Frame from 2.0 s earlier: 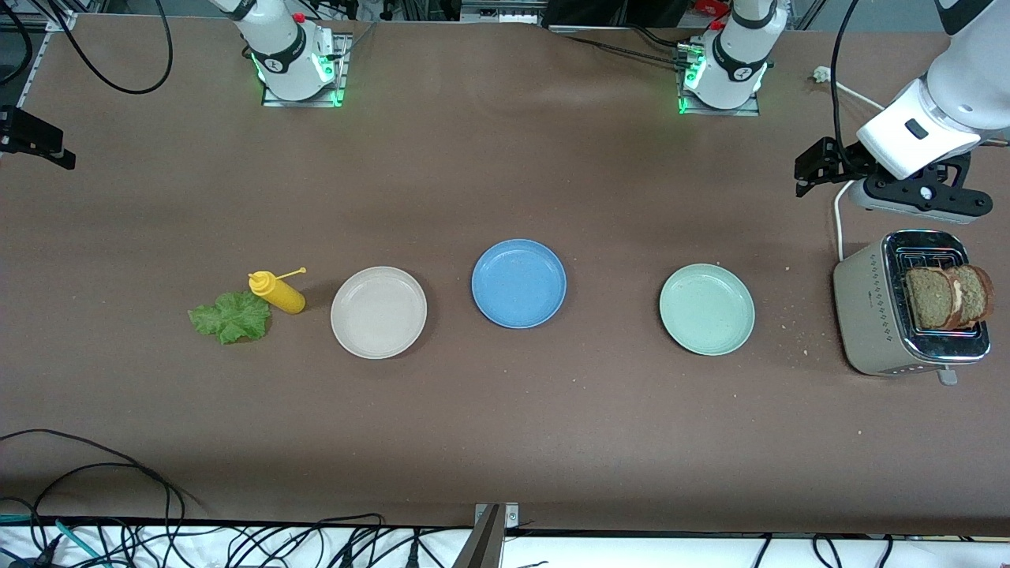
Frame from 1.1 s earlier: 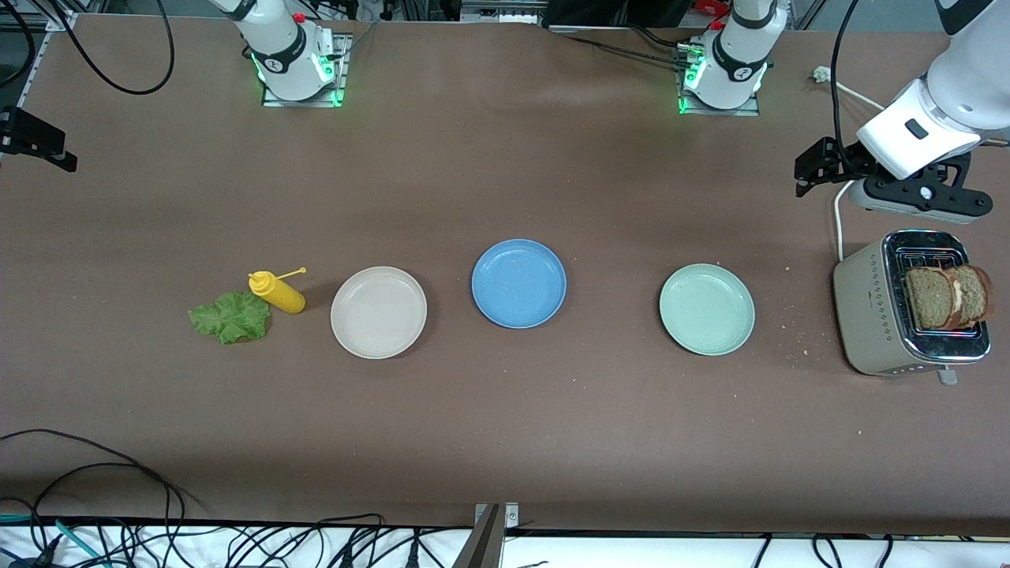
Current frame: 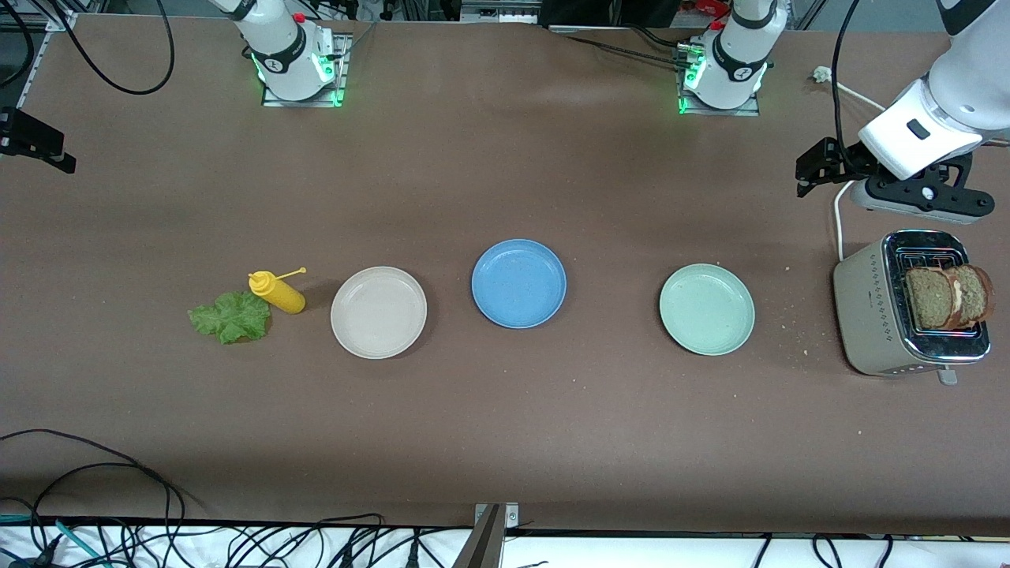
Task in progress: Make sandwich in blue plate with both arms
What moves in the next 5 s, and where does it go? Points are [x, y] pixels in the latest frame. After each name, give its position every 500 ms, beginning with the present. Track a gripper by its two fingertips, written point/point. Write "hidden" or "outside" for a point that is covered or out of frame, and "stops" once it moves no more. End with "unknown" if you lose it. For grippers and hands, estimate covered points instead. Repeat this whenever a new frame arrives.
robot's left gripper: [801, 191]/[865, 203] [802, 191]/[866, 203] [802, 191]/[866, 203] [802, 191]/[866, 203] [802, 191]/[866, 203] [803, 191]/[867, 203] [803, 191]/[868, 203] [803, 191]/[868, 203] [803, 191]/[868, 203] [828, 204]/[891, 212] [905, 262]/[964, 270]
robot's right gripper: outside/[70, 167] outside/[70, 167] outside/[70, 168] outside/[69, 169] [11, 181]/[82, 176] [12, 181]/[82, 176] [12, 182]/[83, 176] [13, 182]/[83, 177] [17, 184]/[87, 178] [21, 185]/[91, 178] [40, 186]/[106, 180]

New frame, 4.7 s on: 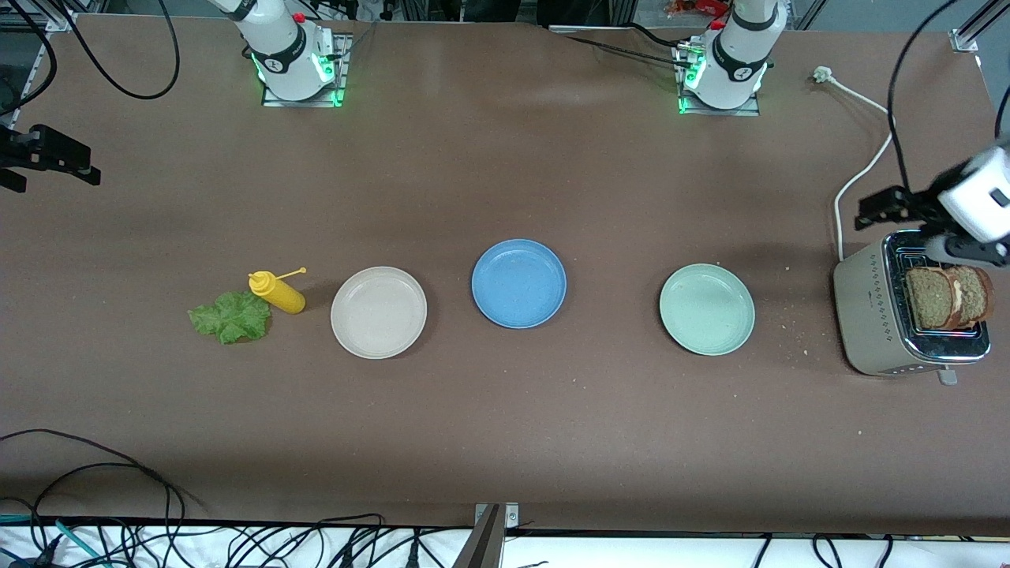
slice of brown bread: [931, 298] [931, 298] [931, 298] [930, 298] [943, 285] [897, 277] [747, 258] [592, 253] [528, 272] [532, 284] [544, 293]
robot's left gripper: [860, 225]/[920, 233] [927, 278]/[984, 287] [932, 293]/[988, 301] [925, 290]/[952, 289] [953, 282]/[960, 281] [953, 261]/[959, 262] [777, 242]/[782, 244] [591, 244]/[595, 246] [528, 266]/[531, 268] [551, 288]/[554, 290] [585, 290]/[601, 305]
robot's right gripper: [27, 185]/[95, 178] [51, 190]/[115, 183] [55, 186]/[119, 179] [62, 187]/[126, 179] [63, 188]/[127, 179] [63, 188]/[127, 180] [62, 188]/[126, 180] [63, 191]/[128, 183] [63, 192]/[127, 184] [69, 195]/[132, 187] [78, 201]/[142, 191]

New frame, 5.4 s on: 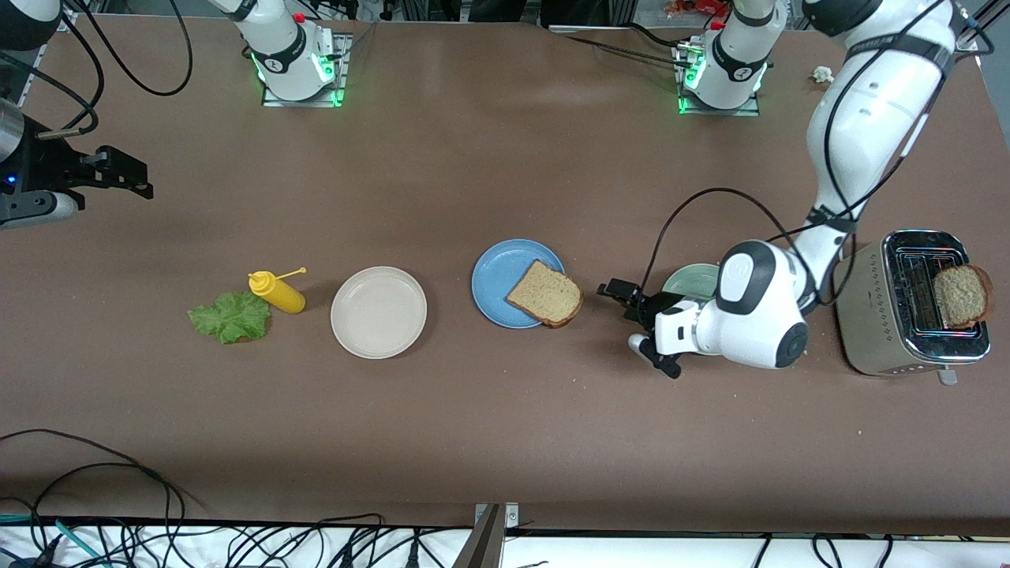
robot's left gripper: [602, 289]/[627, 312] [666, 279]/[707, 308] [745, 214]/[802, 244] [777, 186]/[837, 211] [789, 177]/[850, 201] [788, 166]/[849, 188] [795, 165]/[856, 186] [797, 166]/[858, 186] stops
robot's right gripper: [84, 203]/[147, 193] [83, 209]/[145, 200] [97, 256]/[156, 245] [129, 313]/[179, 301] [174, 337]/[218, 325] [202, 326]/[243, 316] [205, 326]/[236, 316] [219, 324]/[222, 323] [214, 323]/[215, 323] [211, 320]/[219, 317] [205, 329]/[241, 315]

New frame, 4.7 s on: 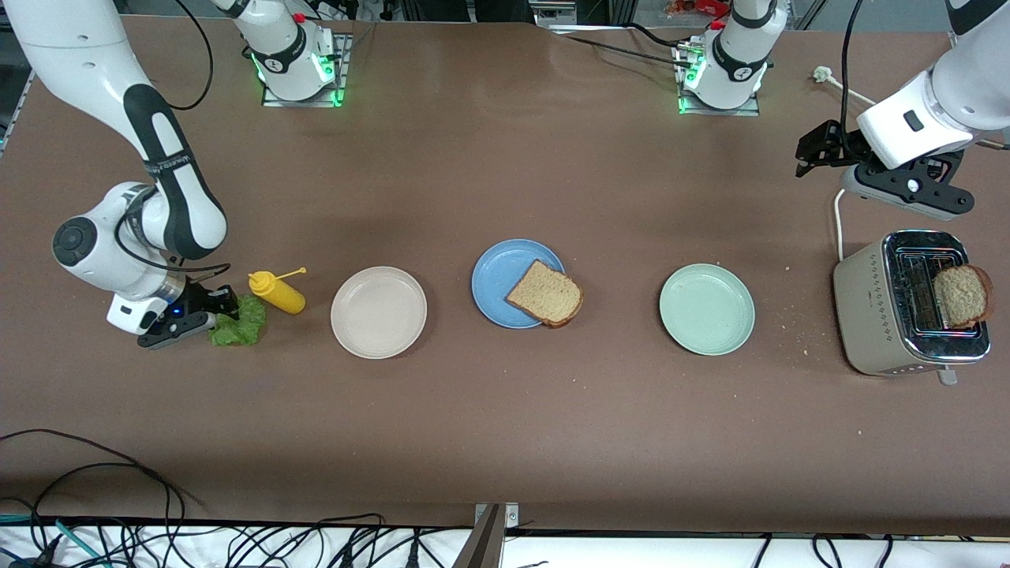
green lettuce leaf: [237, 319] [231, 324] [219, 327] [204, 318] [185, 301] [217, 286] [293, 273] [412, 264] [493, 263] [515, 272] [527, 282]
robot's right gripper: [210, 325]/[232, 317] [204, 331]/[241, 316] [212, 331]/[227, 324] [210, 325]/[214, 323] [194, 301]/[198, 299] [181, 270]/[185, 268] [289, 264]/[293, 263] [414, 252]/[419, 252] [502, 247]/[506, 248] [530, 269]/[534, 270] [536, 275]/[540, 275]

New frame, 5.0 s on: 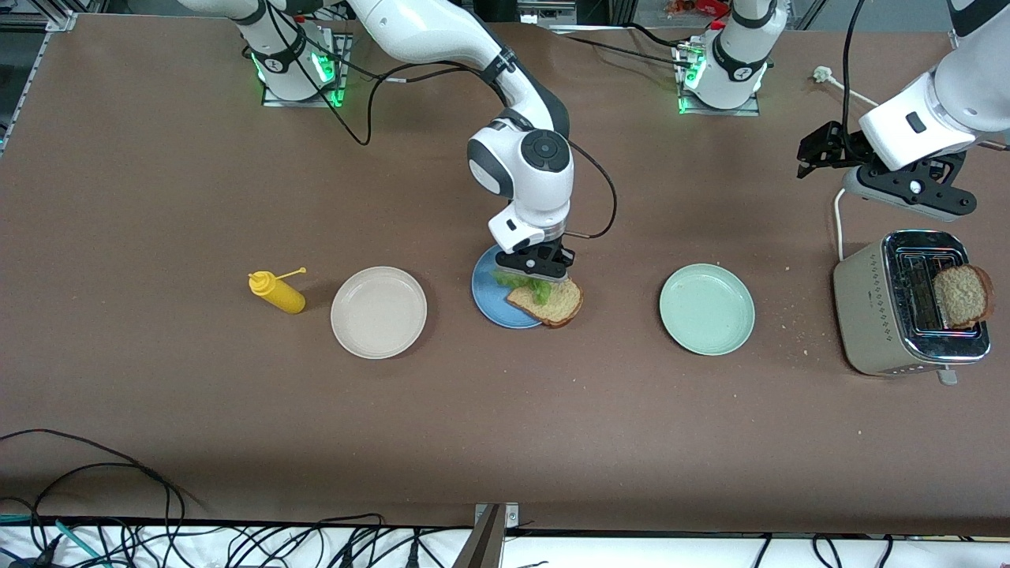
robot's right gripper: [536, 275]/[540, 276] [523, 278]/[555, 285] [512, 282]/[556, 292] [443, 298]/[491, 301] [359, 279]/[409, 267] [280, 281]/[326, 252] [217, 285]/[247, 240] [194, 293]/[207, 244] [218, 306]/[221, 261] [248, 310]/[249, 269] [289, 311]/[288, 271]

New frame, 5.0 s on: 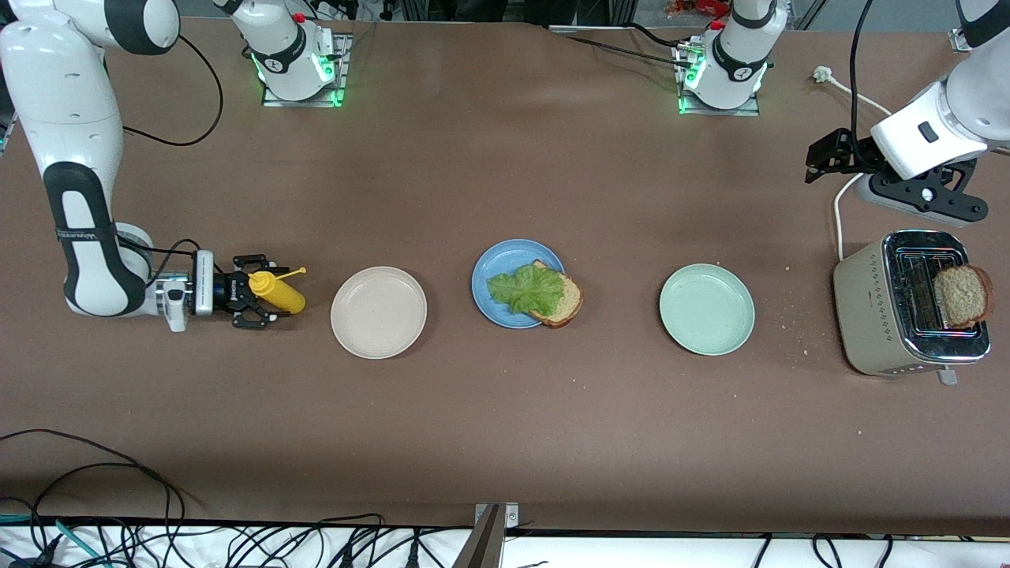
yellow mustard bottle: [278, 292] [276, 292] [273, 293] [280, 299] [343, 294] [417, 273] [429, 246] [432, 244] [435, 243] [434, 243] [389, 261]
robot's right gripper: [290, 311]/[289, 271] [305, 307]/[305, 284] [301, 295]/[301, 290] [297, 299]/[297, 295] [343, 289]/[345, 285] [388, 264]/[390, 261] [415, 248]/[417, 245] [410, 239]/[411, 236] [411, 243]/[413, 240] [411, 244]/[413, 241] [379, 258]/[381, 254]

